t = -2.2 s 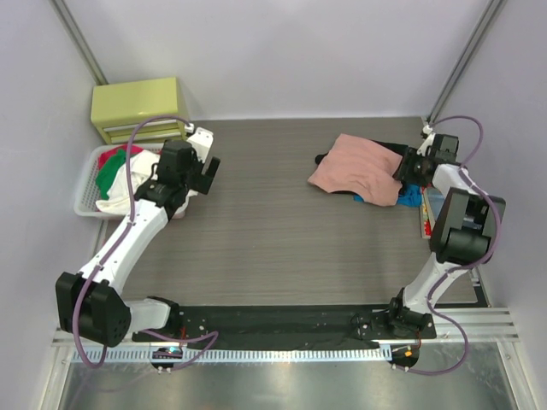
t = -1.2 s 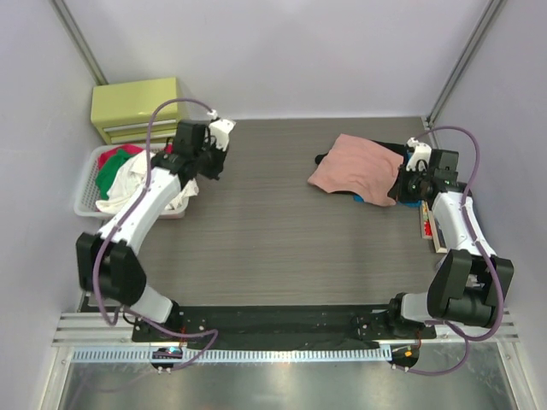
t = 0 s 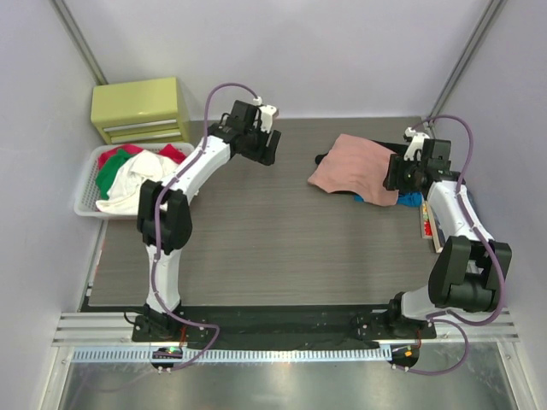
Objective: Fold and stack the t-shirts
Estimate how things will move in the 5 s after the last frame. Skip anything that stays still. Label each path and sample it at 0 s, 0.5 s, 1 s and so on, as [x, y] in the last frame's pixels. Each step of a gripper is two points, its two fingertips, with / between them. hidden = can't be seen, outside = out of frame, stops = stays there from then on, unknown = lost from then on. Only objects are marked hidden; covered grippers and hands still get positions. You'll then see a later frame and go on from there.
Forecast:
pink t-shirt: [358, 169] [358, 169] [358, 169] [355, 171] [327, 185] [306, 198] [309, 202] stops
black t-shirt: [366, 167] [366, 167] [366, 167] [363, 169] [339, 186] [321, 200] stops
blue t-shirt: [387, 180] [387, 180] [387, 180] [385, 182] [360, 204] [341, 222] stops
robot's left gripper: [257, 154]/[274, 161] [282, 166]/[295, 169] [265, 171]/[275, 173] [224, 132]/[225, 132] [204, 148]/[204, 148] [202, 146]/[203, 146] [209, 161]/[209, 161] [248, 182]/[257, 183] [263, 196]/[271, 192] [259, 180]/[269, 179] [261, 182]/[271, 181]
robot's right gripper: [385, 184]/[400, 184] [391, 189]/[407, 191] [402, 186]/[402, 186] [377, 173]/[377, 173] [350, 177]/[350, 177] [324, 213]/[324, 213] [330, 175]/[330, 175] [352, 209]/[363, 204] [352, 220]/[365, 222] [352, 217]/[362, 221] [345, 216]/[355, 221]

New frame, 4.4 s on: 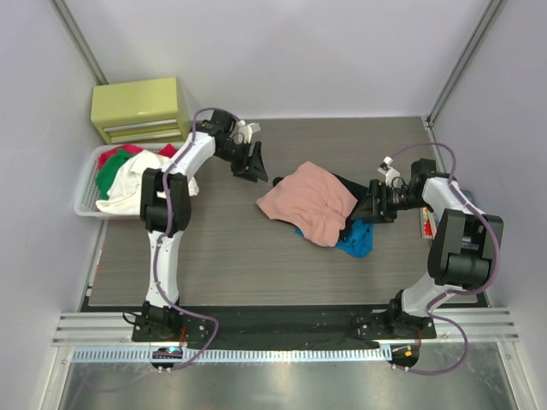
pink t-shirt: [309, 202] [309, 202] [309, 202] [309, 202] [309, 202] [312, 203] [315, 204] [316, 204] [318, 202] [322, 205] [328, 210]
black t-shirt: [321, 203] [321, 203] [321, 203] [321, 203] [322, 203] [324, 204] [325, 204] [327, 204] [327, 202] [332, 205] [337, 209]
robot's left gripper: [259, 181]/[269, 180] [261, 183]/[270, 181] [267, 184]/[274, 183] [273, 191]/[287, 188] [283, 201]/[294, 191] [297, 208]/[308, 202] [300, 207]/[302, 206] [303, 207]/[305, 206] [306, 201]/[308, 201] [315, 208]/[317, 208] [321, 210]/[323, 211]
robot's right gripper: [352, 217]/[362, 221] [347, 216]/[357, 222] [342, 214]/[351, 219] [340, 215]/[349, 219] [340, 215]/[349, 219] [341, 216]/[350, 219] [345, 218]/[345, 218] [345, 213]/[345, 214] [345, 210]/[345, 211] [346, 208]/[346, 208] [350, 210]/[350, 210]

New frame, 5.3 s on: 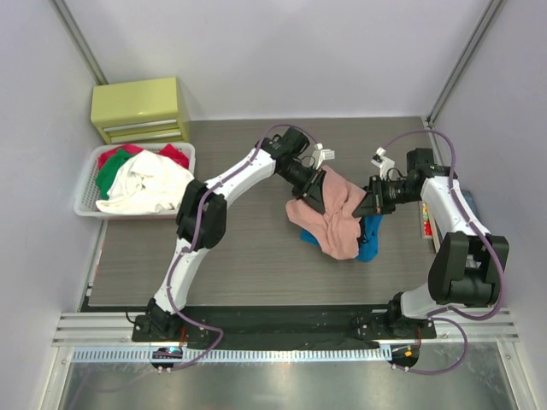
pink t-shirt: [330, 212] [340, 214] [339, 219] [337, 224] [338, 227] stops
black t-shirt: [339, 211] [348, 213] [347, 218] [348, 222] [351, 225] stops
robot's left gripper: [323, 213]/[325, 213] [331, 213]/[333, 214] [333, 218]/[335, 219] [314, 218]/[325, 222] [297, 207]/[309, 209] [263, 168]/[263, 168] [172, 121]/[172, 121] [144, 136]/[144, 136] [146, 139]/[147, 139] [156, 145]/[157, 145] [158, 145]/[158, 145]
robot's right gripper: [354, 215]/[354, 215] [368, 218]/[368, 218] [370, 222]/[370, 222] [363, 222]/[371, 224] [381, 213]/[391, 216] [396, 205]/[396, 205] [357, 221]/[357, 221] [330, 223]/[330, 223] [327, 228]/[327, 228] [337, 200]/[337, 200] [351, 233]/[351, 233]

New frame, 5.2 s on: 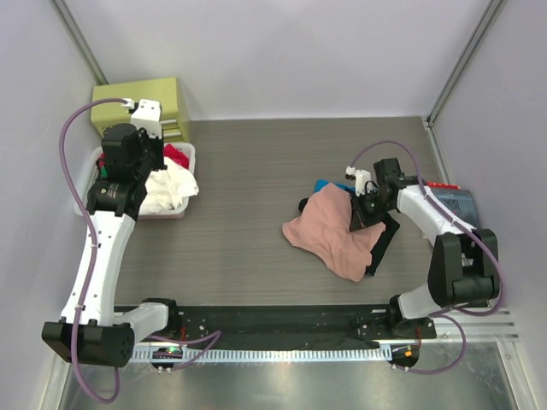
pink t-shirt: [336, 231] [335, 229] [334, 227] [341, 205] [361, 168] [379, 148] [395, 142] [400, 143] stops
black t-shirt: [351, 228] [351, 227] [351, 225] [359, 204] [379, 169] [395, 150] [409, 145] [412, 146] stops
blue t-shirt: [349, 221] [349, 220] [349, 219] [356, 199] [377, 164] [394, 145] [408, 140] [413, 139] stops
robot's left gripper: [158, 145]/[158, 145] [163, 147]/[163, 147] [163, 148]/[163, 148] [163, 150]/[163, 150] [163, 150]/[163, 150] [164, 151]/[164, 151] [164, 151]/[165, 151] [166, 152]/[166, 152] [169, 153]/[169, 153] [165, 154]/[170, 154] [103, 159]/[142, 152]
robot's right gripper: [351, 229]/[351, 229] [351, 208]/[351, 208] [340, 233]/[340, 233] [349, 207]/[349, 207] [366, 169]/[366, 169] [388, 151]/[388, 151] [409, 146]/[409, 146] [416, 147]/[416, 147] [419, 137]/[419, 137] [426, 124]/[426, 124] [412, 161]/[448, 166]

